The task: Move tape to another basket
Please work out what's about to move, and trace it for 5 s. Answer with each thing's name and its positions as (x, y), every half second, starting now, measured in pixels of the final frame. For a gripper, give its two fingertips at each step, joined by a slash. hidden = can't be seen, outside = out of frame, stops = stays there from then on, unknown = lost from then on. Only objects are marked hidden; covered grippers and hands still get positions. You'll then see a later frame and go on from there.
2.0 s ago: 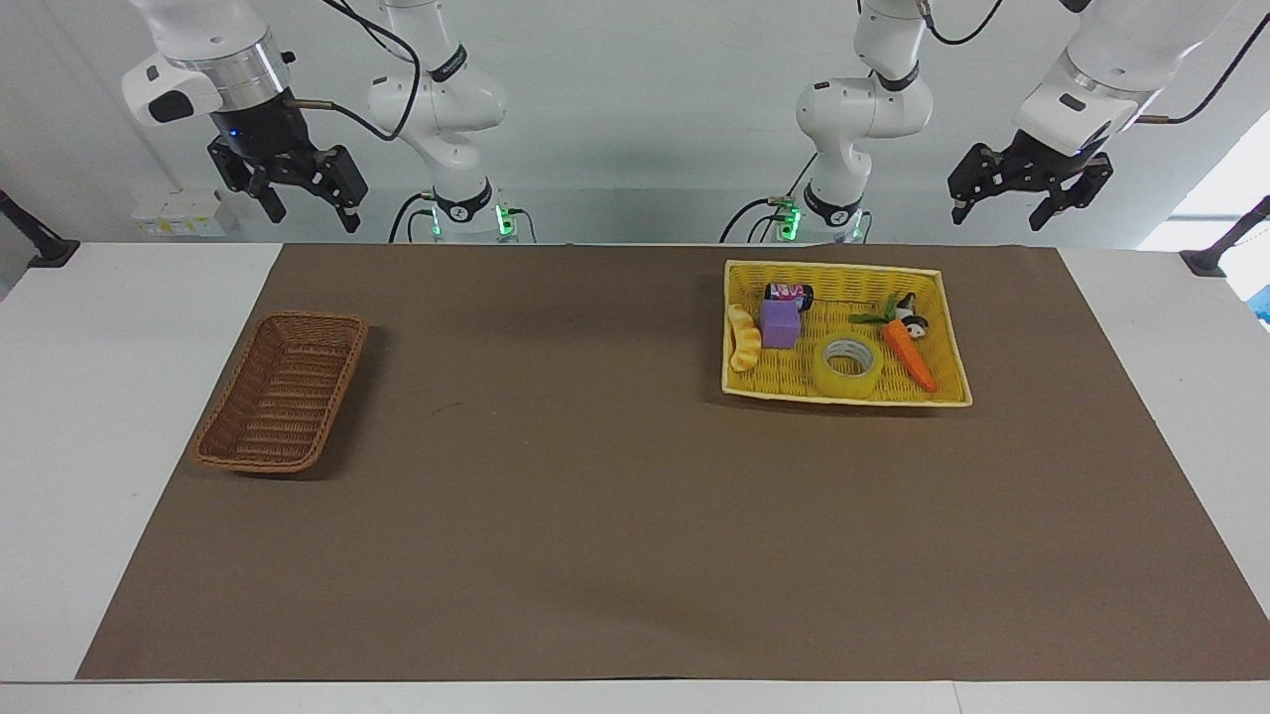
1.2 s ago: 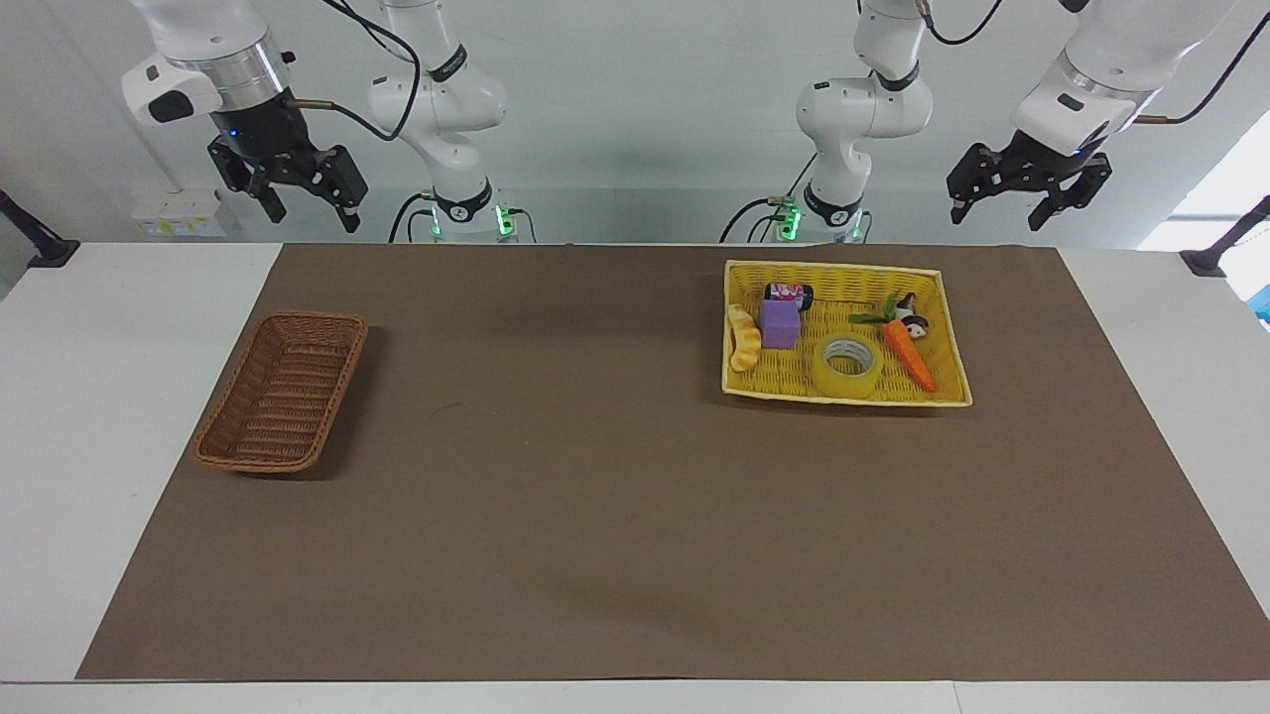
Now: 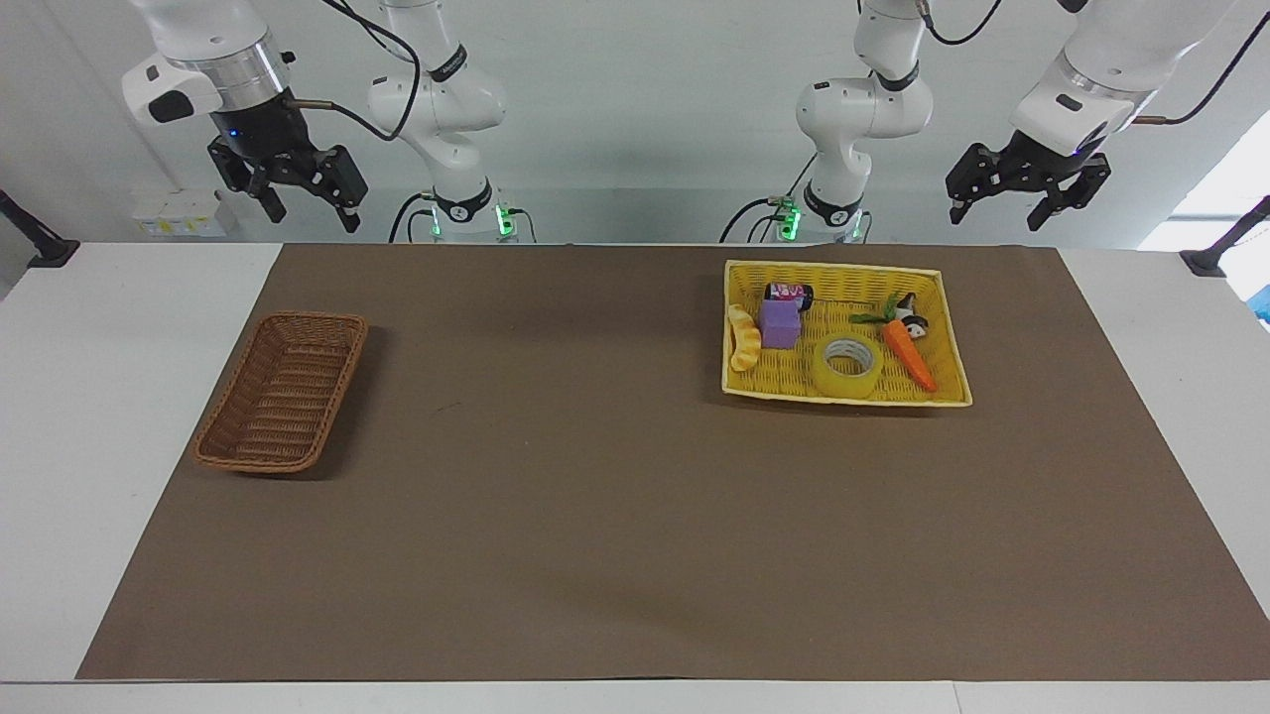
yellow tape roll: (847, 367) (847, 367) (847, 367) (847, 367) (847, 367) (847, 367) (847, 367) (847, 367) (842, 364) (838, 354) (843, 340)
robot's left gripper: (959, 218)/(1031, 223) (959, 218)/(1031, 223) (956, 218)/(1029, 224) (950, 220)/(1022, 226) (931, 236)/(999, 243) (904, 279)/(966, 286) (884, 315)/(941, 321) (860, 346)/(905, 351) (848, 351)/(875, 353) (852, 358)/(863, 359) (879, 340)/(892, 340)
robot's right gripper: (283, 217)/(351, 226) (283, 217)/(351, 226) (283, 217)/(351, 226) (283, 217)/(351, 226) (283, 217)/(351, 226) (283, 217)/(351, 226) (283, 217)/(351, 226) (283, 217)/(351, 226) (283, 217)/(351, 226) (276, 217)/(345, 226) (295, 241)/(364, 246)

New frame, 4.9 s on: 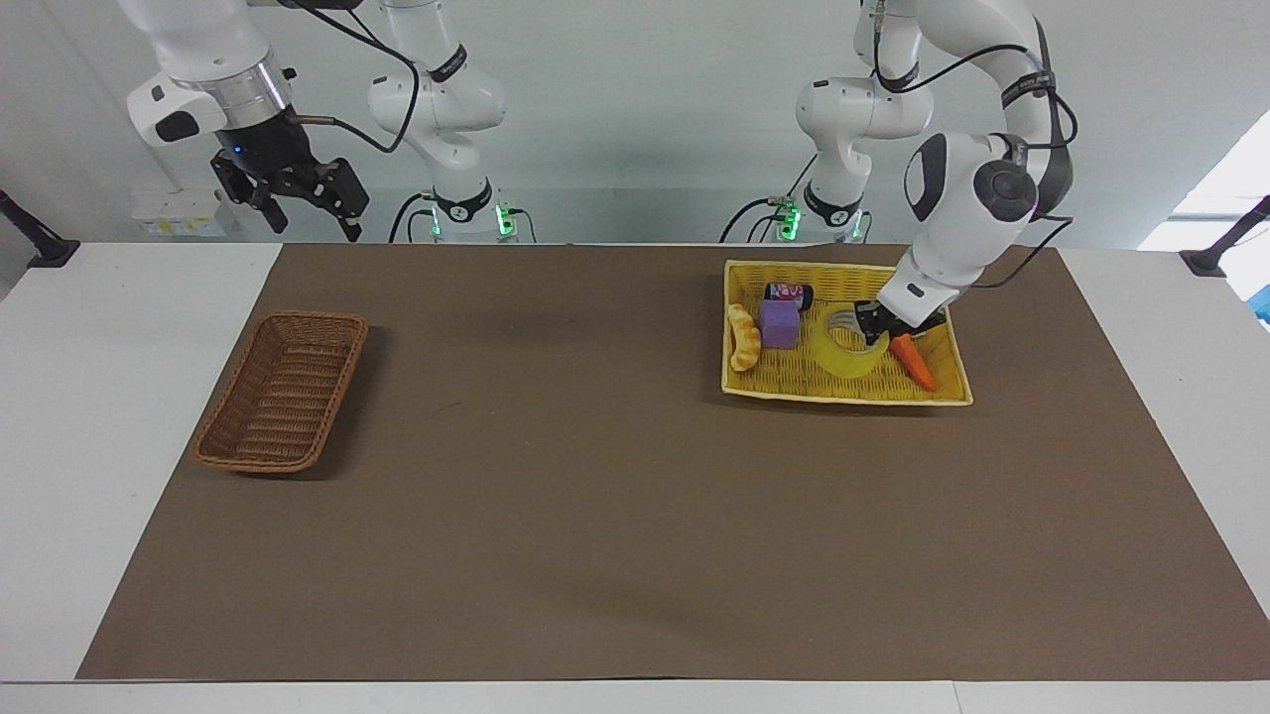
yellow tape roll: (849, 341) (822, 336) (767, 316) (695, 293) (657, 289) (651, 293) (647, 302) (643, 308) (623, 309) (513, 321) (374, 330)
robot's left gripper: (872, 343)/(884, 343) (851, 335)/(864, 334) (786, 319)/(798, 320) (708, 293)/(719, 295) (676, 295)/(686, 297) (670, 297)/(681, 300) (668, 305)/(678, 307) (665, 308)/(675, 311) (679, 299)/(711, 307) (773, 335)/(810, 334) (893, 333)/(951, 335)
robot's right gripper: (286, 229)/(355, 237) (363, 292)/(430, 290) (482, 348)/(539, 334) (579, 353)/(634, 333) (607, 338)/(659, 316) (613, 321)/(662, 295) (602, 316)/(650, 288) (619, 309)/(647, 292) (610, 315)/(632, 302) (518, 331)/(518, 331) (355, 343)/(355, 343)

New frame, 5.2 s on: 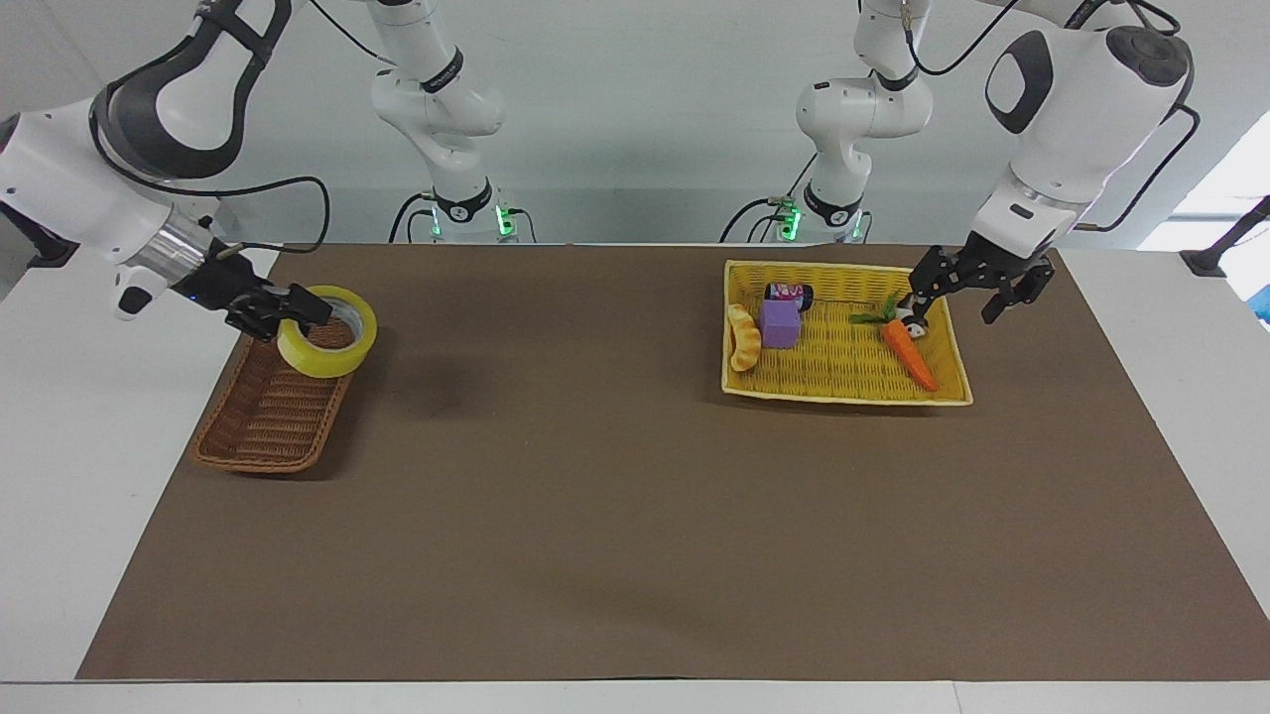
yellow tape roll: (327, 331) (286, 343) (284, 367) (286, 374) (295, 390) (289, 398) stops
robot's left gripper: (921, 313)/(986, 317) (936, 271)/(1002, 276) stops
robot's right gripper: (319, 339)/(319, 339) (277, 352)/(277, 352) (279, 375)/(279, 375) (278, 381)/(278, 381) (286, 397)/(298, 392) (247, 400)/(286, 384) (229, 379)/(287, 366) (271, 346)/(340, 346) (267, 257)/(336, 261) (269, 224)/(336, 230) (272, 221)/(340, 226)

